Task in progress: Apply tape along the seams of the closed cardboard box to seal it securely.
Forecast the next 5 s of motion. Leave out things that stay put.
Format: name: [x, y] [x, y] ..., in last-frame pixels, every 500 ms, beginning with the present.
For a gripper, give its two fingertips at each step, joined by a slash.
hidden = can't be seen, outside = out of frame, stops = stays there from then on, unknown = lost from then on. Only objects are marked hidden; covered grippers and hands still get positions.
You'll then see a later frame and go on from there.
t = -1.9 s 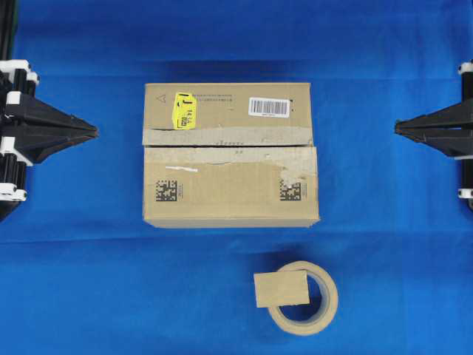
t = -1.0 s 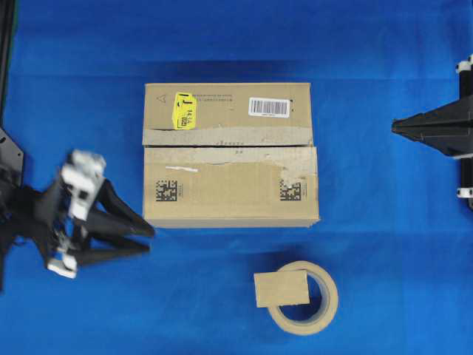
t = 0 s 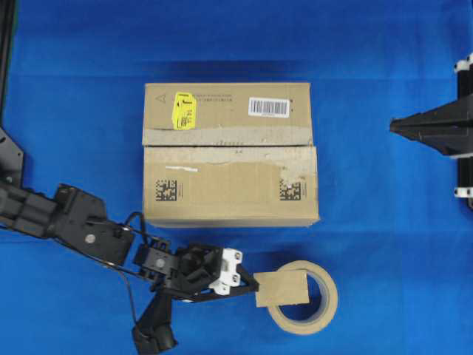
piece of tan tape: [282, 288] [282, 288] [267, 275] [256, 254] [249, 189] [246, 147] [240, 150] [236, 148] stops
robot's left gripper: [259, 294]/[241, 299] [270, 296]/[255, 298] [263, 296]/[261, 296] [246, 266]/[244, 266] [242, 194]/[241, 194] [243, 150]/[242, 151] [228, 158]/[226, 158] [221, 155]/[219, 155] [217, 158]/[215, 158] [215, 160]/[213, 160] [214, 162]/[212, 162]
robot's right gripper: [406, 137]/[405, 120] [403, 142]/[400, 124] [401, 143]/[399, 125] [402, 144]/[400, 126] [407, 141]/[405, 124] [407, 141]/[405, 123] [396, 145]/[395, 127] [383, 147]/[382, 130] [337, 149]/[335, 126] [267, 151]/[268, 106] [254, 160]/[256, 120]

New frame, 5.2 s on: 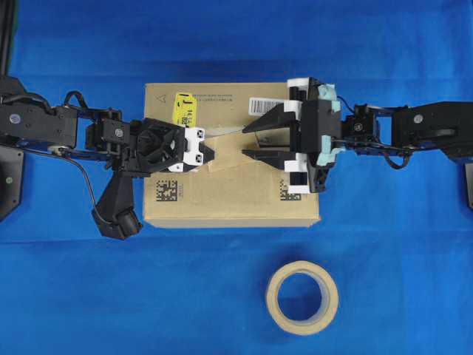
robot's left gripper: [214, 163]/[212, 163] [213, 164]/[211, 165] [215, 159]/[211, 160] [228, 154]/[202, 157] [228, 155]/[201, 157] [225, 154]/[197, 156] [218, 152]/[190, 154] [216, 139]/[193, 152] [215, 160]/[214, 163] [226, 142]/[226, 145] [219, 144]/[219, 146]
robot's right gripper: [253, 161]/[254, 121] [254, 160]/[255, 129] [256, 161]/[258, 129] [255, 160]/[258, 129] [257, 160]/[260, 129] [257, 160]/[260, 129] [258, 160]/[261, 129] [260, 152]/[262, 119] [250, 122]/[252, 107] [230, 138]/[231, 124] [227, 145]/[229, 132]

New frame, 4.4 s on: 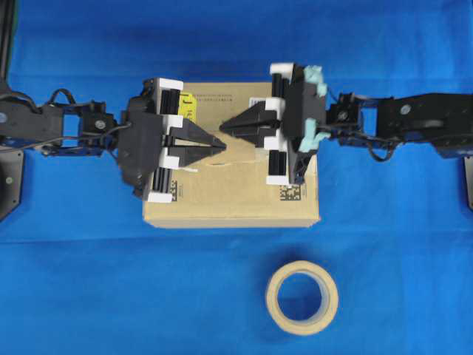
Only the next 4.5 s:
robot's left gripper: [227, 146]/[227, 149] [223, 144]/[223, 147] [198, 135]/[198, 137] [191, 133]/[191, 136] [236, 144]/[236, 147] [228, 150]/[228, 153] [216, 156]/[216, 159] [201, 160]/[201, 163] [191, 166]/[191, 169] [152, 158]/[152, 162]
robot's right gripper: [231, 135]/[232, 121] [227, 145]/[228, 132] [245, 147]/[247, 135] [266, 141]/[268, 128] [241, 131]/[242, 117] [225, 141]/[228, 128] [230, 155]/[232, 143] [247, 170]/[250, 159] [264, 177]/[267, 165] [300, 164]/[301, 149]

